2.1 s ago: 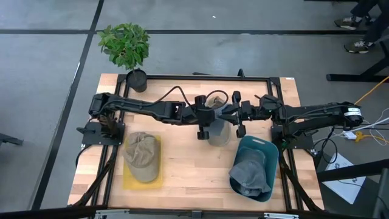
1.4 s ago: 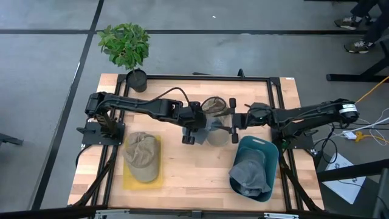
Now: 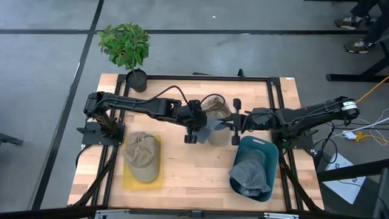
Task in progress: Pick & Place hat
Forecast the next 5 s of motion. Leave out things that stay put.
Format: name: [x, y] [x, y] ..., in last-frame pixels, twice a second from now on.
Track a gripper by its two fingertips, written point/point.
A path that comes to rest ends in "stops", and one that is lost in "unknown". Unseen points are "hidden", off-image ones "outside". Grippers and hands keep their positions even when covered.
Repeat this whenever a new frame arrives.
blue cap: [208, 128] [215, 134] [219, 129] [223, 132] [231, 135] [239, 135] [252, 147] [254, 157] [253, 163] [253, 166] [253, 168]
robot's left gripper: [203, 124]/[203, 125] [204, 125]/[203, 132] [201, 119]/[201, 127] [196, 117]/[197, 122] [198, 120]/[199, 122] [199, 130]/[199, 130] [187, 129]/[187, 129] [187, 129]/[187, 129] [187, 129]/[187, 129] [188, 127]/[188, 127] [188, 125]/[188, 126]
robot's right gripper: [216, 122]/[216, 122] [217, 121]/[217, 121] [223, 116]/[223, 116] [227, 119]/[227, 119] [239, 121]/[239, 121] [247, 124]/[248, 124] [256, 136]/[256, 136] [256, 146]/[256, 146] [259, 159]/[260, 156] [272, 176]/[273, 171] [273, 163]/[273, 156]

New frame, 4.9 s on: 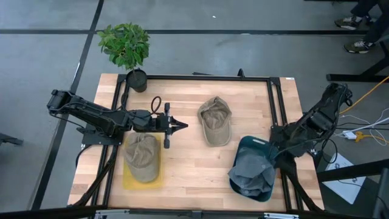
robot's right gripper: [274, 169]/[275, 162] [257, 160]/[257, 157] [247, 170]/[247, 169] [253, 167]/[253, 166] [255, 175]/[253, 164] [262, 173]/[259, 162] [257, 162]/[257, 160] [252, 151]/[253, 150] [254, 157]/[254, 156] [254, 153]/[254, 151] [252, 163]/[252, 161]

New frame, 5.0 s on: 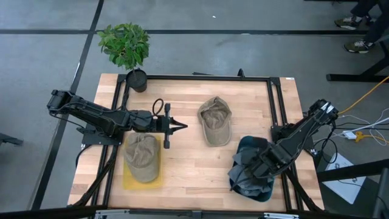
beige cap: [215, 121] [215, 121] [215, 121] [215, 121] [215, 121] [214, 119] [214, 116] [213, 114] [215, 107] [216, 100] [209, 97]
robot's right gripper: [252, 163]/[252, 161] [243, 177]/[244, 171] [241, 184]/[240, 174] [222, 156]/[222, 146] [205, 129]/[210, 121] [203, 131]/[207, 124] [202, 130]/[207, 124] [211, 122]/[211, 122] [211, 121]/[211, 120] [219, 112]/[219, 112] [218, 103]/[218, 102]

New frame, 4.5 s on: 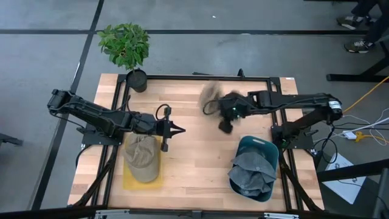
beige cap: [216, 100] [209, 97] [201, 94] [196, 94] [195, 96] [195, 101] [194, 128] [189, 138] [186, 133] [185, 127] [186, 126]
robot's left gripper: [185, 131]/[185, 131] [185, 131]/[185, 131] [185, 117]/[185, 123] [181, 103]/[184, 113] [184, 101]/[186, 111] [184, 101]/[186, 106] [187, 122]/[187, 123] [184, 132]/[184, 132] [185, 123]/[185, 123] [186, 121]/[186, 122] [188, 120]/[188, 120]
robot's right gripper: [219, 112]/[219, 112] [218, 103]/[218, 102] [210, 104]/[211, 104] [209, 103]/[210, 102] [208, 104]/[208, 103] [207, 106]/[207, 105] [211, 111]/[211, 108] [213, 120]/[213, 117] [201, 131]/[201, 128] [192, 128]/[192, 117] [190, 130]/[189, 120]

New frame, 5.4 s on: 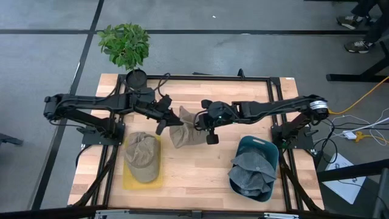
beige cap: [188, 129] [194, 139] [195, 136] [196, 129] [197, 131] [198, 134] [196, 136] [189, 137] [187, 136] [186, 138] [185, 117]
robot's left gripper: [183, 123]/[183, 123] [180, 131]/[178, 134] [185, 123]/[183, 130] [188, 121]/[185, 126] [190, 128]/[187, 132] [196, 130]/[193, 132] [194, 127]/[194, 127] [187, 125]/[187, 125] [186, 123]/[186, 123] [185, 121]/[185, 122] [175, 107]/[178, 112]
robot's right gripper: [195, 127]/[195, 127] [202, 132]/[202, 132] [203, 130]/[203, 130] [202, 125]/[202, 124] [201, 127]/[201, 127] [201, 128]/[201, 128] [202, 130]/[201, 129] [201, 132]/[200, 127] [191, 131]/[189, 121] [186, 132]/[185, 128] [188, 118]/[188, 117]

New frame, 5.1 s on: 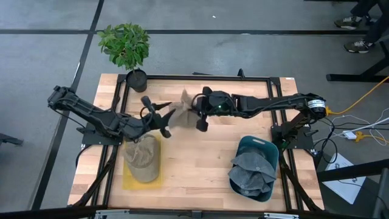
beige cap: [184, 112] [184, 114] [184, 112] [185, 109] [180, 120] [174, 132] [171, 138] [172, 146] [175, 149] [174, 151] [170, 155]
robot's left gripper: [172, 103]/[175, 109] [177, 106]/[180, 114] [178, 104]/[181, 112] [179, 102]/[182, 109] [178, 111]/[178, 111] [175, 127]/[175, 127] [172, 136]/[172, 136] [173, 140]/[173, 140] [175, 141]/[175, 141] [170, 148]/[170, 148] [159, 155]/[159, 155]
robot's right gripper: [188, 112]/[188, 112] [186, 104]/[186, 104] [186, 103]/[186, 102] [184, 104]/[184, 104] [186, 116]/[186, 114] [193, 123]/[192, 115] [191, 126]/[188, 118] [186, 129]/[182, 121] [189, 134]/[186, 130] [194, 135]/[193, 135] [204, 131]/[199, 129]

